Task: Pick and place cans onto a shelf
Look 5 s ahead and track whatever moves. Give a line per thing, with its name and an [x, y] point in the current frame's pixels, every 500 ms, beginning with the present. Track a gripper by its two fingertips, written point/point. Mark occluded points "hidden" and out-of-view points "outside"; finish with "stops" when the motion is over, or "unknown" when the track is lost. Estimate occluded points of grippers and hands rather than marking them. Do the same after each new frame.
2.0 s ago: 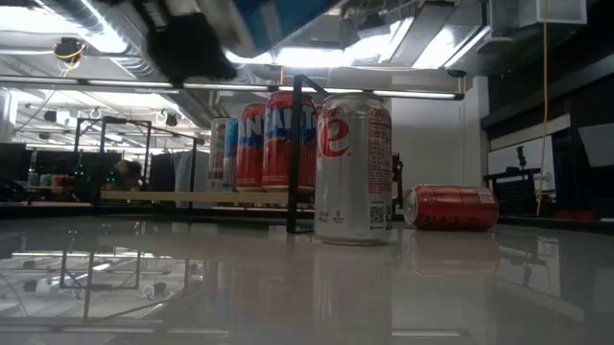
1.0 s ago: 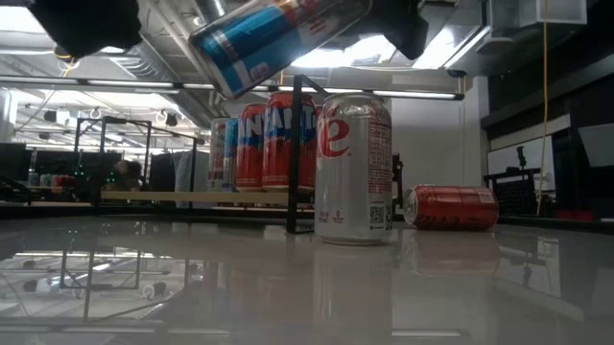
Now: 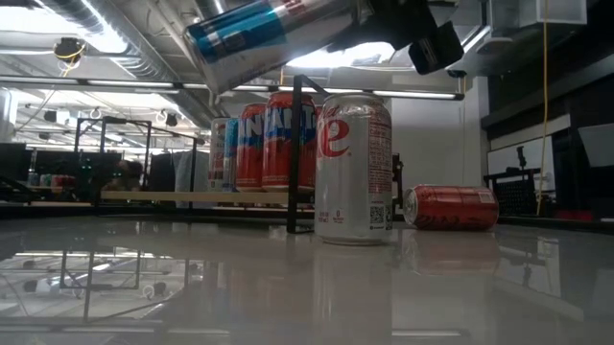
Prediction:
blue and silver Red Bull can: [272, 34] [272, 36] [280, 49] [300, 83] [300, 89] [302, 94] stops
silver Diet Coke can: [353, 169] [353, 169] [354, 169] [359, 169] [365, 169] [370, 170] stops
robot's left gripper: outside [284, 25]/outside [284, 42]/[300, 10] [277, 61]/[294, 23] [283, 100]/[304, 76] [291, 114]/[317, 94] [293, 110]/[317, 93] [296, 109]/[314, 96] stops
robot's right gripper: outside/[326, 41] outside/[323, 45] [306, 15]/[333, 59] [320, 41]/[350, 81] [319, 50]/[349, 89] [320, 53]/[350, 92] [320, 55]/[350, 92] [320, 56]/[351, 92] [320, 56]/[351, 92] [320, 56]/[351, 92] [310, 41]/[355, 96]

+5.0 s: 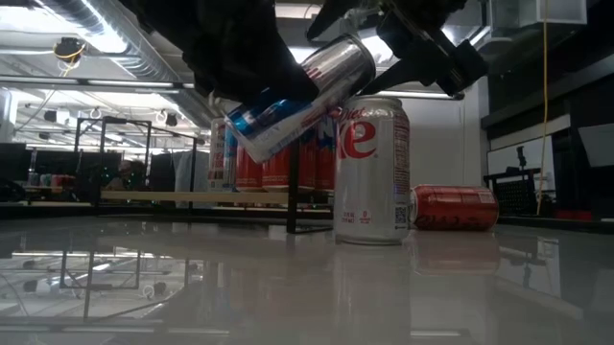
blue and silver Red Bull can: [300, 98] [283, 58] [261, 29] hidden hidden [153, 83] [154, 124] [165, 132] [174, 142] [181, 148] [184, 148]
robot's left gripper: [295, 107]/[312, 95] [279, 68]/[295, 48] [256, 25]/outside outside outside [150, 88]/[168, 79] [148, 128]/[169, 117] [161, 144]/[182, 133] [165, 155]/[188, 145] [174, 158]/[196, 151] [175, 159]/[199, 156]
robot's right gripper: [310, 41]/[355, 96] [295, 6]/[334, 69] outside/[299, 18] outside/[301, 12] outside outside/[352, 4] outside/[342, 39] [310, 18]/[316, 57] [312, 16]/[317, 53] [312, 16]/[316, 53] [316, 23]/[319, 58]

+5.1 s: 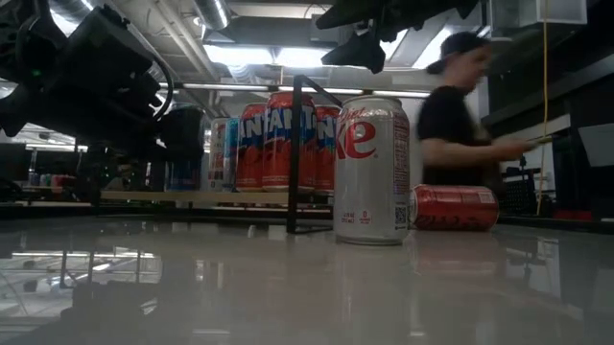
robot's left gripper: [175, 159]/[199, 156] [175, 155]/[200, 150] [176, 155]/[201, 150] [177, 156]/[202, 151] [178, 157]/[202, 152] [177, 162]/[209, 155] [177, 157]/[209, 148] [173, 151]/[203, 144] [173, 166]/[198, 159] [174, 170]/[198, 165] [177, 172]/[195, 170]
robot's right gripper: [317, 26]/[320, 60] [317, 27]/[321, 62] [317, 27]/[321, 62] [318, 28]/[321, 63] [318, 29]/[322, 64] [318, 29]/[322, 64] [319, 30]/[322, 65] [319, 31]/[322, 65] [322, 36]/[325, 69] stops

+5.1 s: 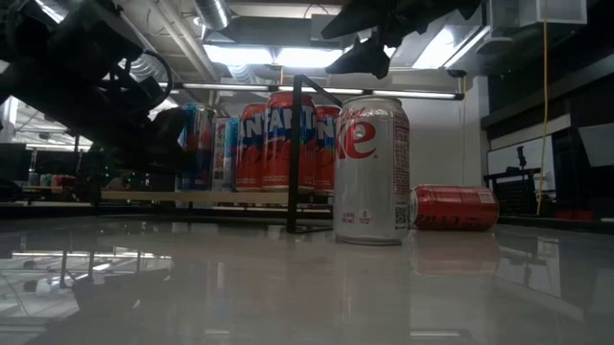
robot's left gripper: [178, 172]/[195, 170] [181, 181]/[196, 178] [193, 172]/[208, 165] [195, 177]/[211, 170] [204, 143]/[212, 131] [201, 67]/[209, 56] [186, 73]/[198, 68] [182, 106]/[193, 107] [188, 117]/[198, 117] stops
robot's right gripper: [322, 37]/[326, 70] [324, 39]/[327, 72] [322, 40]/[327, 72] [322, 40]/[327, 72] [323, 41]/[327, 73] [310, 13]/[314, 49] [247, 0]/[255, 38] [207, 59]/[227, 80] [214, 87]/[235, 100] [201, 66]/[216, 88] [202, 67]/[216, 89]

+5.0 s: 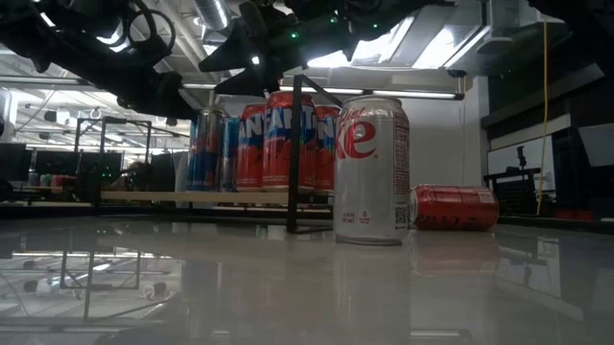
robot's left gripper: [188, 117]/[198, 117] [188, 117]/[198, 117] [189, 117]/[199, 117] [189, 117]/[199, 118] [189, 117]/[199, 118] [187, 115]/[196, 116] [182, 113]/[192, 114] [172, 94]/[184, 95] [180, 84]/[182, 72] [180, 136]/[186, 128] [195, 149]/[205, 144]
robot's right gripper: [202, 67]/[216, 89] [202, 67]/[216, 89] [206, 82]/[213, 91] [204, 102]/[206, 103] [212, 108]/[212, 108] [213, 109]/[213, 109] [215, 110]/[215, 110] [216, 102]/[216, 102] [267, 50]/[267, 50] [278, 46]/[278, 46] [278, 46]/[278, 46]

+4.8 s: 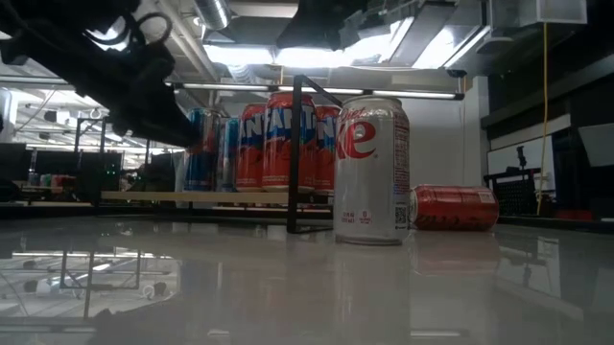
blue and silver Red Bull can: [201, 149] [204, 151] [207, 153] [209, 154] stops
robot's left gripper: [191, 144]/[200, 139] [200, 153]/[211, 149] [202, 152]/[215, 149] [200, 153]/[213, 151] [207, 152]/[218, 148] [171, 151]/[183, 154] [170, 150]/[185, 151] [177, 151]/[192, 150] [185, 153]/[198, 152] [187, 153]/[199, 151] [181, 146]/[195, 145]

